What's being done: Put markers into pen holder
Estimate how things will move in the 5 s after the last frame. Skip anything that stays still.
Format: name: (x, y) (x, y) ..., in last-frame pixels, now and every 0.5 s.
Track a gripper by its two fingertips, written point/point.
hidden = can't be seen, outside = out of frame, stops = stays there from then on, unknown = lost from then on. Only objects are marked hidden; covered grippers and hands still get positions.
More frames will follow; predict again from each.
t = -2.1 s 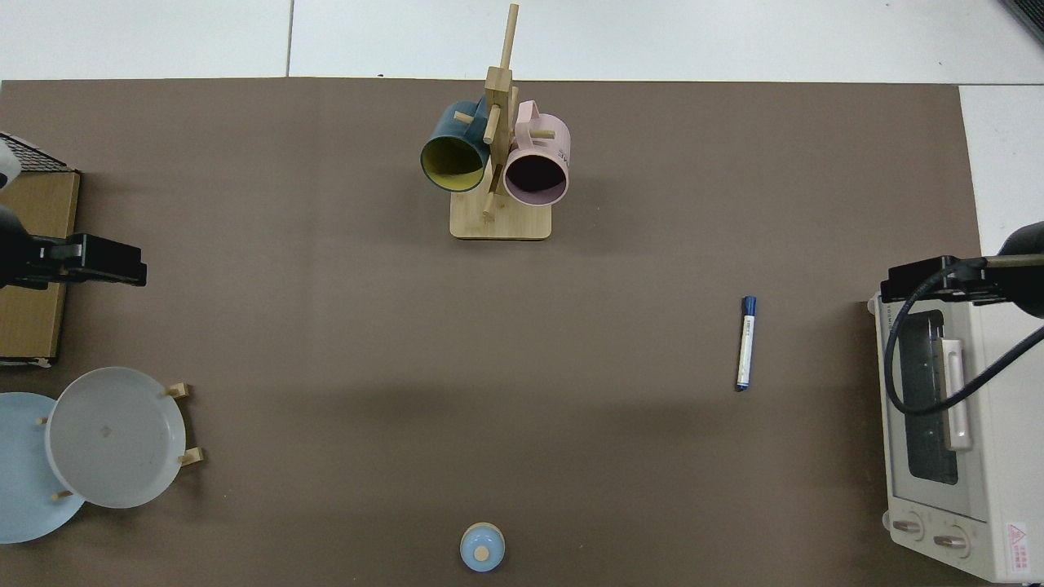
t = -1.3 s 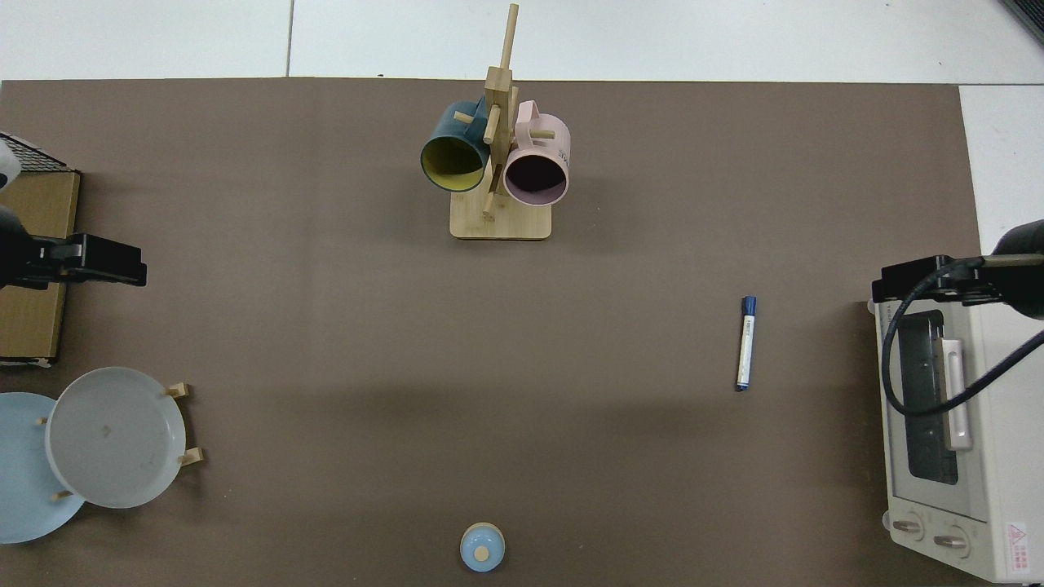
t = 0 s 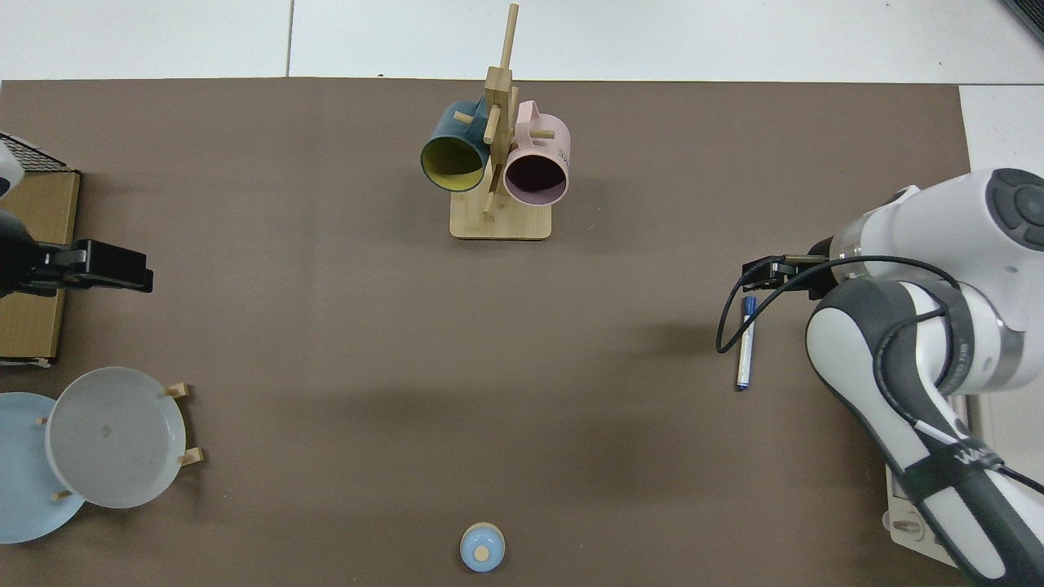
white marker with blue cap: (746, 342) (746, 342) (746, 342) (746, 342) (746, 342) (744, 337) (728, 331) (674, 340) (607, 351) (550, 360) (540, 346)
robot's left gripper: (151, 287)/(61, 291) (178, 317)/(92, 320) (195, 349)/(120, 329) (197, 352)/(124, 331) (197, 351)/(124, 329) (172, 329)/(91, 308) (211, 327)/(138, 287) (243, 347)/(198, 278) (347, 375)/(315, 299) (423, 399)/(412, 316) (490, 421)/(476, 339)
robot's right gripper: (801, 295)/(741, 288) (778, 304)/(722, 300) (781, 312)/(726, 305) (778, 317)/(731, 313) (754, 316)/(744, 314) (753, 313)/(743, 311) (742, 299)/(732, 295) (699, 307)/(688, 300) (627, 341)/(619, 329) (589, 358)/(584, 344) (576, 346)/(573, 331)

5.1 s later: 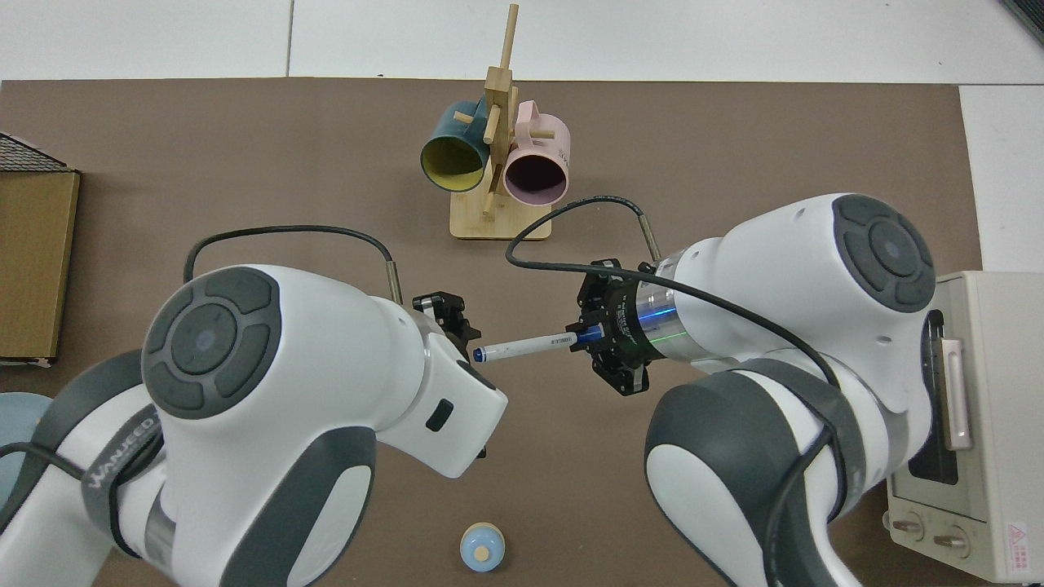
white marker with blue cap: (538, 344) (535, 342) (519, 361) (510, 365) (451, 359) (379, 350) (273, 323) (94, 255) hidden hidden hidden
robot's left gripper: (496, 421)/(481, 340) (503, 404)/(490, 351) (494, 378)/(490, 363) (488, 381)/(483, 367) (456, 372)/(451, 358) (358, 367)/(354, 353) (193, 324)/(190, 310) (41, 262)/(42, 245) outside outside outside
robot's right gripper: (575, 344)/(573, 330) (561, 358)/(558, 344) (560, 365)/(557, 351) (597, 393)/(569, 326) (777, 377)/(705, 341) (861, 337)/(777, 328) (891, 329)/(807, 317) (896, 328)/(812, 315) stops

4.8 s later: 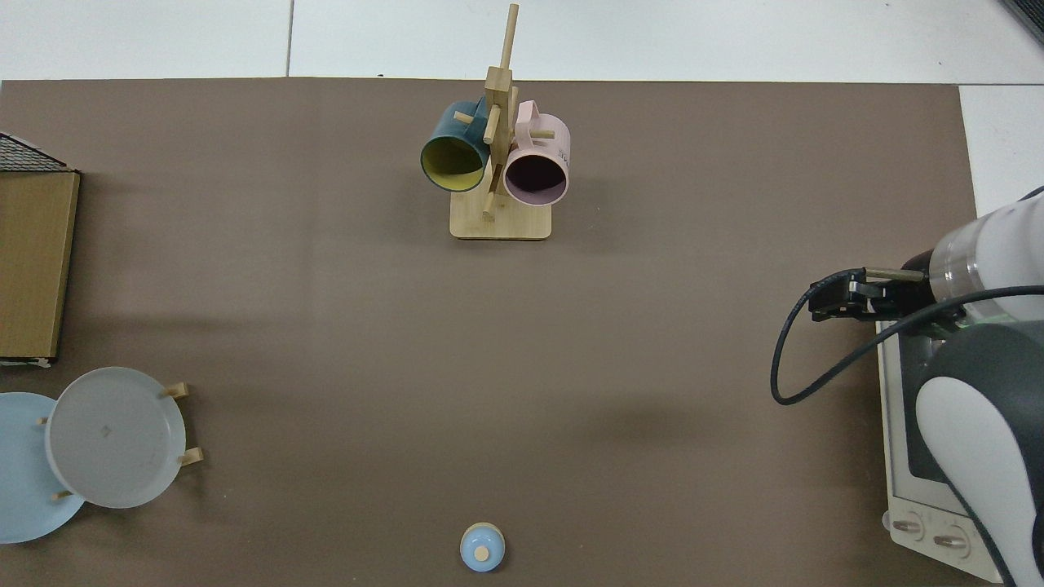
robot's left gripper: outside outside outside outside (42, 293)/outside (169, 277)/(81, 252) (201, 281)/(113, 278) (199, 281)/(111, 279) (206, 283)/(117, 279) (222, 287)/(133, 280) (206, 285)/(116, 279)

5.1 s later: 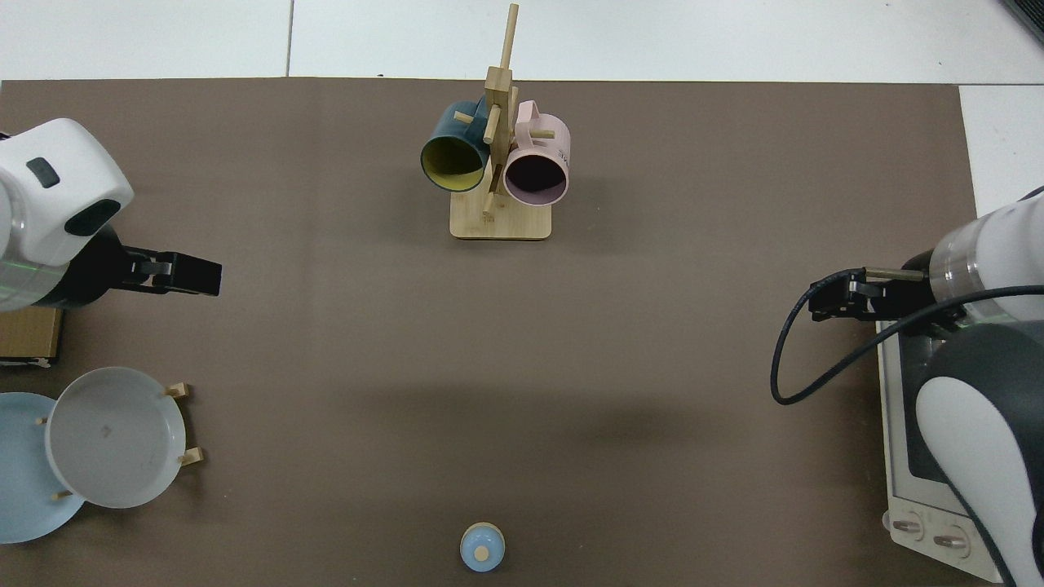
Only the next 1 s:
robot's right gripper: (902, 328)/(818, 314) (902, 328)/(818, 314) (935, 315)/(846, 301)

